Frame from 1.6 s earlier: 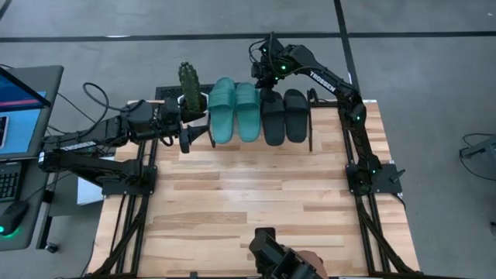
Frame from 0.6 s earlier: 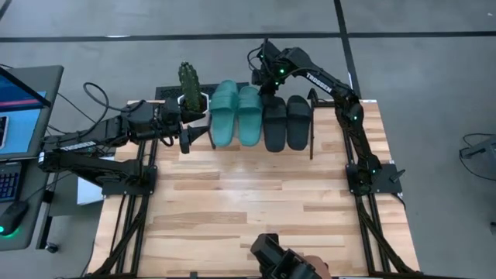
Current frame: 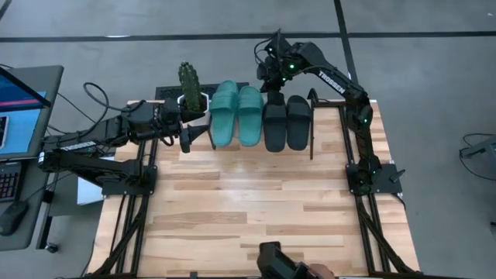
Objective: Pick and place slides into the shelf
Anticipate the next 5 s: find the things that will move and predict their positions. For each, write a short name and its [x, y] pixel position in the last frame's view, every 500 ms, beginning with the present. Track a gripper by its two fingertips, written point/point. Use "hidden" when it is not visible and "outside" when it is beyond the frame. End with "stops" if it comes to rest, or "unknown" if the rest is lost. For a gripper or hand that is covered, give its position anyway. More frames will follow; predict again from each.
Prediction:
robot's left gripper: [206, 114]/[211, 125] [206, 114]/[211, 126] [205, 115]/[210, 126] [205, 116]/[210, 127] [205, 117]/[210, 128] [205, 117]/[210, 128] [205, 117]/[210, 128] [204, 118]/[210, 129] [203, 119]/[208, 132] [198, 118]/[201, 133] [192, 119]/[196, 134]
robot's right gripper: [260, 93]/[260, 93] [241, 106]/[241, 106] [237, 106]/[237, 106] [232, 103]/[232, 103] [228, 100]/[228, 100] [226, 86]/[226, 86] [228, 105]/[228, 105] [230, 83]/[230, 83] [262, 94]/[262, 93] [269, 117]/[272, 107] [267, 122]/[270, 110]

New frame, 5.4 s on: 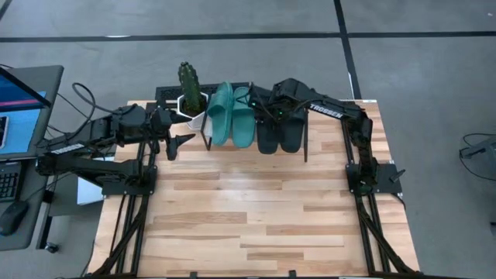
robot's left gripper: [192, 120]/[196, 134] [192, 120]/[196, 134] [192, 120]/[196, 134] [192, 120]/[196, 134] [192, 121]/[196, 135] [192, 121]/[196, 135] [192, 121]/[196, 135] [192, 121]/[196, 135] [192, 121]/[196, 135] [193, 114]/[198, 128] [206, 110]/[211, 123]
robot's right gripper: [273, 129]/[275, 116] [275, 120]/[278, 108] [276, 119]/[276, 118] [276, 118]/[276, 118] [277, 115]/[277, 115] [277, 115]/[277, 115] [249, 110]/[249, 110] [235, 123]/[235, 123] [221, 123]/[221, 123] [258, 99]/[258, 98] [299, 85]/[301, 83]

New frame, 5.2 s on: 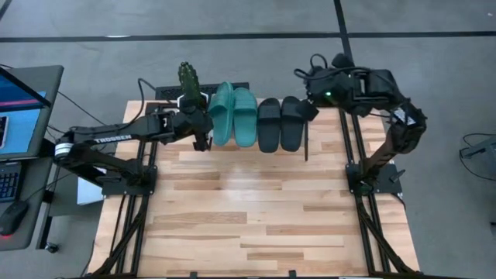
robot's left gripper: [208, 113]/[211, 126] [213, 117]/[216, 130] [207, 101]/[213, 114] [208, 99]/[214, 112] [213, 99]/[219, 111] [213, 103]/[215, 107] [214, 106]/[214, 106] [214, 99]/[214, 99] [211, 99]/[211, 99] [213, 101]/[214, 102] [213, 100]/[216, 104]

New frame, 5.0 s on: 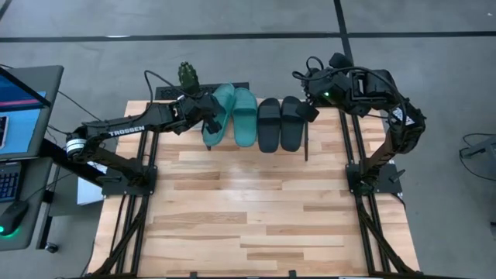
robot's left gripper: [213, 100]/[216, 104] [210, 96]/[217, 105] [206, 91]/[215, 101] [191, 100]/[196, 112] [163, 111]/[165, 122] [164, 114]/[166, 125] stops
robot's right gripper: [306, 84]/[308, 80] [304, 87]/[306, 83] [288, 94]/[289, 91] [246, 113]/[246, 113] [229, 118]/[229, 118] [235, 101]/[235, 101] [234, 103]/[234, 103] [230, 102]/[230, 102] [228, 98]/[228, 98] [229, 99]/[229, 99] [230, 82]/[230, 82]

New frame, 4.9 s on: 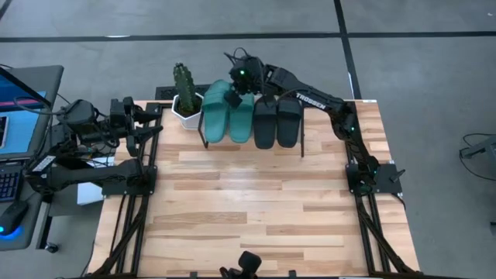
robot's left gripper: [164, 116]/[166, 127] [164, 115]/[166, 125] [164, 115]/[166, 126] [164, 115]/[166, 126] [164, 115]/[166, 126] [164, 116]/[166, 127] [164, 116]/[166, 127] [164, 116]/[166, 127] [164, 116]/[166, 127] [164, 116]/[166, 126] [144, 96]/[151, 105]
robot's right gripper: [234, 82]/[234, 82] [219, 99]/[219, 99] [221, 111]/[221, 111] [225, 112]/[225, 112] [226, 110]/[226, 110] [222, 108]/[222, 107] [221, 96]/[223, 94] [225, 83]/[225, 83] [228, 93]/[228, 93] [226, 87]/[226, 87] [246, 71]/[246, 71]

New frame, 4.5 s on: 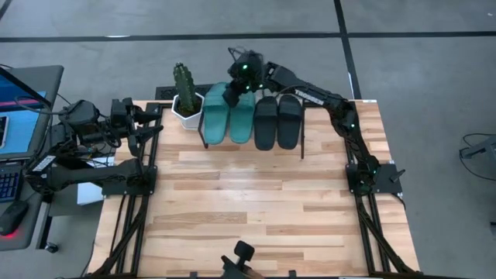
robot's left gripper: [164, 116]/[166, 126] [144, 96]/[151, 105] [111, 115]/[115, 128] [156, 136]/[156, 149] [177, 142]/[176, 154] [191, 145]/[191, 154] [191, 141]/[193, 149] stops
robot's right gripper: [226, 87]/[226, 87] [246, 71]/[246, 71] [279, 100]/[279, 100] [299, 139]/[299, 139] [305, 148]/[305, 148] stops

